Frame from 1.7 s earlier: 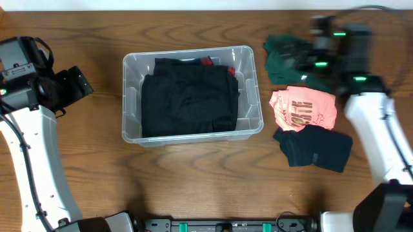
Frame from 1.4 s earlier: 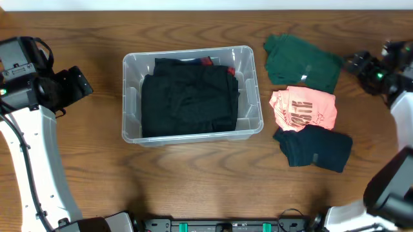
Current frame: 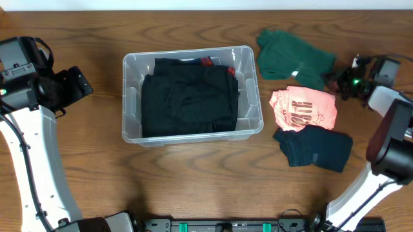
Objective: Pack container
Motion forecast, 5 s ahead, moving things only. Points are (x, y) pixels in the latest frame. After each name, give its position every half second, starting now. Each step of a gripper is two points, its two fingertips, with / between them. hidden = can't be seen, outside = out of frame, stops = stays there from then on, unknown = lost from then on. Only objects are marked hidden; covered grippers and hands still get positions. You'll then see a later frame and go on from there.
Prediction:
folded green garment: (295, 59) (267, 45) (225, 58) (173, 89) (168, 84) (162, 78) (152, 86) (148, 96) (164, 100) (182, 102) (192, 103)
robot's right gripper: (323, 70)/(323, 70) (298, 9)/(298, 9) (188, 62)/(188, 62) (174, 72)/(174, 72) (174, 80)/(174, 80) (167, 62)/(167, 62) (158, 68)/(158, 68) (149, 77)/(149, 77) (200, 74)/(200, 74) (225, 97)/(225, 97) (239, 101)/(239, 101)

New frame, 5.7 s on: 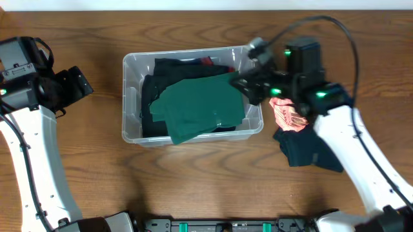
pink printed shirt: (303, 108) (303, 108) (303, 108) (303, 108) (303, 108) (303, 108) (301, 108) (302, 61) (226, 39) (156, 73) (160, 77)
robot's right gripper: (223, 79)/(223, 79) (178, 112)/(178, 112) (172, 105)/(184, 98) (298, 58)/(314, 67) (332, 88)/(357, 99) (319, 107)/(336, 116) (323, 109)/(323, 110) (323, 63)/(323, 63) (235, 37)/(235, 37) (164, 69)/(164, 68) (185, 76)/(189, 75)

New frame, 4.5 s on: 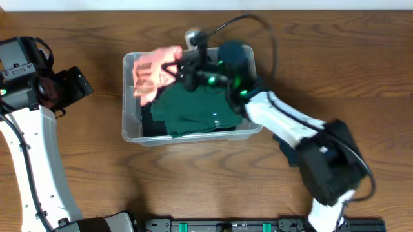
folded navy garment: (314, 147) (314, 147) (314, 147) (314, 147) (314, 147) (314, 147) (306, 144) (306, 131) (312, 113) (314, 66) (277, 63)
robot's right gripper: (164, 69)/(164, 68) (185, 76)/(189, 75) (228, 57)/(242, 54) (334, 83)/(352, 97) (337, 119)/(354, 135) (338, 135)/(354, 153) (328, 138)/(334, 147) (331, 132)/(331, 132) (341, 112)/(341, 112) (333, 63)/(333, 64) (265, 34)/(265, 34)

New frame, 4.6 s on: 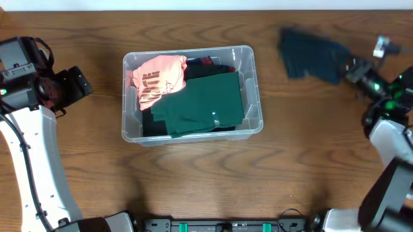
folded navy garment: (314, 55) (267, 64) (221, 73) (208, 73) (214, 70) stops
robot's right gripper: (331, 45)/(331, 45) (244, 41)/(244, 41) (224, 64)/(224, 64) (238, 60)/(241, 61) (244, 41)/(252, 40) (207, 53)/(208, 52) (197, 82)/(198, 82) (187, 42)/(187, 42) (173, 80)/(173, 80) (186, 61)/(186, 61) (192, 79)/(192, 79)

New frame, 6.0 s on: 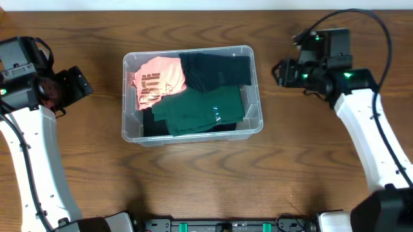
folded green garment: (199, 104) (198, 104) (193, 104) (191, 104) (192, 104) (206, 103) (219, 92) (231, 86) (239, 90) stops
pink printed shirt: (159, 81) (157, 81) (153, 82) (151, 82) (152, 83) (165, 82) (182, 66) (195, 59) (198, 66) stops
folded navy garment: (215, 72) (214, 72) (209, 72) (207, 72) (208, 72) (221, 71) (239, 63) (253, 58) (256, 59) stops
clear plastic bin: (192, 95) (190, 95) (185, 96) (183, 96) (185, 97) (199, 95) (211, 85) (224, 79) (233, 82) stops
folded black clothes: (190, 98) (188, 98) (184, 98) (182, 99) (183, 99) (197, 98) (210, 87) (222, 81) (229, 84) stops
robot's right gripper: (271, 71)/(286, 72) (255, 80)/(265, 80) (249, 86)/(261, 86) (245, 77)/(257, 76) (244, 85)/(246, 85) (260, 83)/(261, 83) (275, 83)/(276, 84) (289, 78)/(290, 79) (290, 75)/(302, 74) (301, 52)/(340, 53) (322, 86)/(368, 86)

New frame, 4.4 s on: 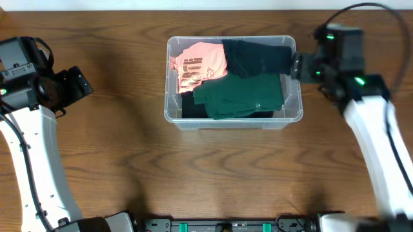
robot's left gripper: (47, 103)/(82, 85) (47, 103)/(82, 85) (47, 103)/(82, 85) (47, 103)/(82, 85) (47, 103)/(82, 85) (47, 103)/(82, 85) (47, 103)/(82, 85) (47, 103)/(82, 85) (44, 104)/(84, 86) (63, 106)/(108, 98) (87, 131)/(127, 127)
robot's right gripper: (295, 57)/(326, 58) (322, 75)/(367, 75) (331, 99)/(380, 99) (322, 134)/(367, 135) (310, 146)/(350, 147) (296, 141)/(331, 140) (293, 140)/(328, 139) stops

